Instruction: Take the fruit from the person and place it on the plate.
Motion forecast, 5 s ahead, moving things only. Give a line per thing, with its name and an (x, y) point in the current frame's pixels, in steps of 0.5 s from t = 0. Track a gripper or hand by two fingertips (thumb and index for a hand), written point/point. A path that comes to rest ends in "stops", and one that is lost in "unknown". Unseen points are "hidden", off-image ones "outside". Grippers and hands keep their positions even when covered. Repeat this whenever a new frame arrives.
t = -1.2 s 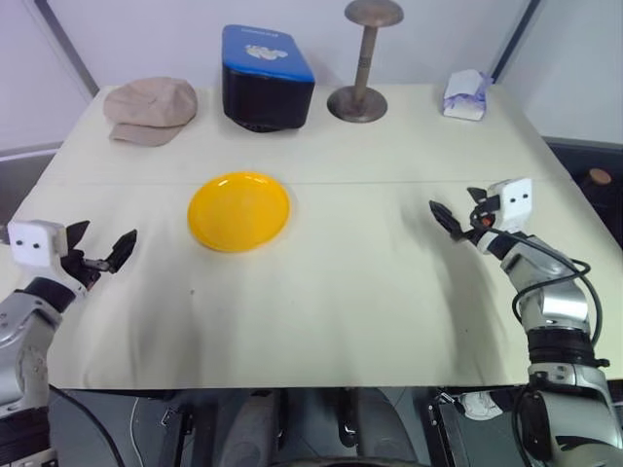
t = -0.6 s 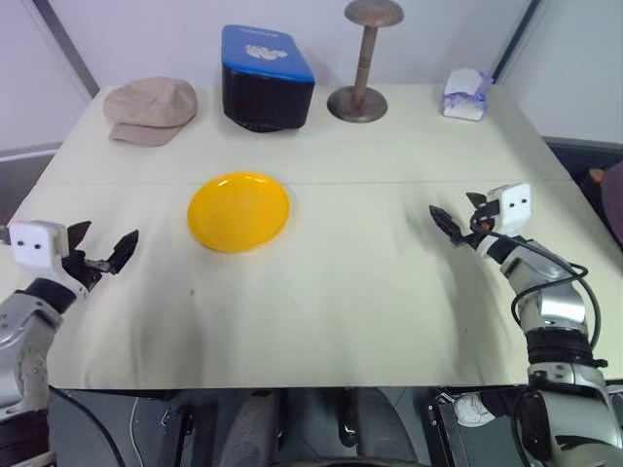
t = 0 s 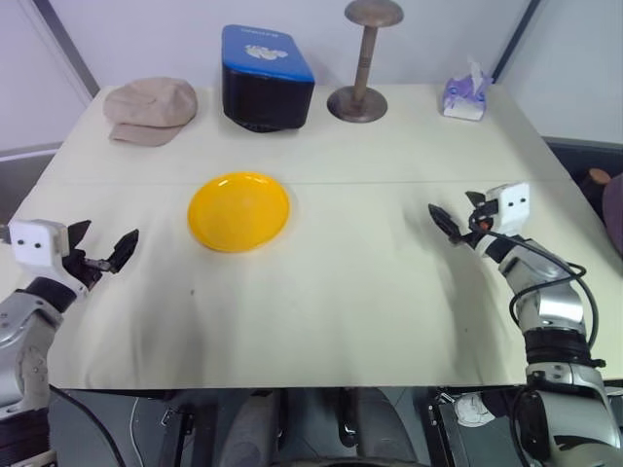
yellow-red peach: hidden hidden (321, 90) (227, 130) (228, 133) (229, 136) (229, 139) (227, 141) (226, 169) (226, 198) (234, 200)
left gripper: (92, 220)/(138, 229) (92, 220)/(138, 229) (92, 220)/(138, 229) (91, 217)/(137, 227) (134, 186)/(179, 198) (178, 154)/(220, 170) (213, 130)/(253, 146) (213, 131)/(255, 143) (218, 159)/(252, 176) (224, 185)/(249, 208) (228, 183)/(252, 208)
right gripper: (465, 192)/(428, 203) (465, 189)/(428, 201) (464, 188)/(427, 201) (463, 189)/(426, 201) (442, 185)/(408, 201) (420, 182)/(390, 201) (404, 179)/(376, 201) (409, 179)/(380, 200) (400, 187)/(373, 211) (392, 195)/(365, 220) (394, 195)/(366, 219)
person's hand: outside outside (326, 74)/(290, 92) (219, 113)/(220, 126) (219, 115)/(224, 131) (220, 118)/(228, 135) (219, 120)/(232, 138) (217, 123)/(231, 138) outside outside outside

